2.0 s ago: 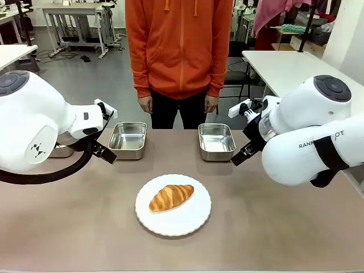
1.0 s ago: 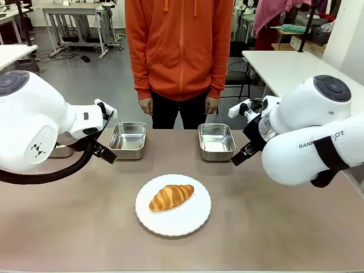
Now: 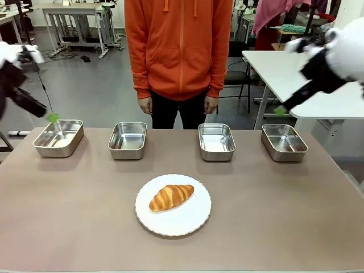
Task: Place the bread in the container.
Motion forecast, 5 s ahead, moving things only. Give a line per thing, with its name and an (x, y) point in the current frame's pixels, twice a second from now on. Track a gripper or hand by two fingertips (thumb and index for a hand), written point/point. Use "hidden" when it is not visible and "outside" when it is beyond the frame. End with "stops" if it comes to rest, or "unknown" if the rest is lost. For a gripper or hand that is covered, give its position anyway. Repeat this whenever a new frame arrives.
robot's left gripper: (58, 123)/(48, 112) (35, 127)/(32, 113) (29, 126)/(27, 113) (2, 111)/(6, 99) outside/(0, 89) (6, 101)/(4, 92) (9, 103)/(8, 94) stops
robot's right gripper: (294, 103)/(278, 113) (313, 107)/(306, 118) (317, 104)/(308, 115) (335, 85)/(328, 94) (342, 79)/(336, 86) (341, 79)/(335, 86) stops

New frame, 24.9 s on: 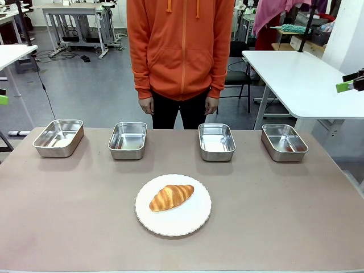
hand on the left: (153, 111)/(153, 114) (153, 112)/(153, 115) (153, 112)/(153, 115) (153, 111)/(153, 114) (156, 110)/(156, 113) (159, 109)/(159, 112) (160, 108)/(159, 112) (161, 108)/(160, 111) (155, 108)/(155, 111) (149, 110)/(150, 113) (151, 113)/(152, 116)
hand on the right: (206, 111)/(205, 114) (207, 111)/(206, 115) (206, 111)/(205, 115) (207, 111)/(207, 115) (232, 112)/(237, 115) (265, 115)/(278, 117) (265, 117)/(279, 120) (264, 120)/(279, 124) (263, 121)/(279, 126) (260, 119)/(273, 125) (259, 119)/(270, 123)
robot's right gripper: (342, 81)/(336, 88) (342, 81)/(336, 88) (342, 81)/(336, 88) (342, 81)/(336, 88) (342, 81)/(336, 88) (342, 81)/(336, 88) (342, 81)/(336, 88) (342, 82)/(336, 88) (304, 94)/(300, 106) (252, 146)/(255, 164) (255, 144)/(257, 162)

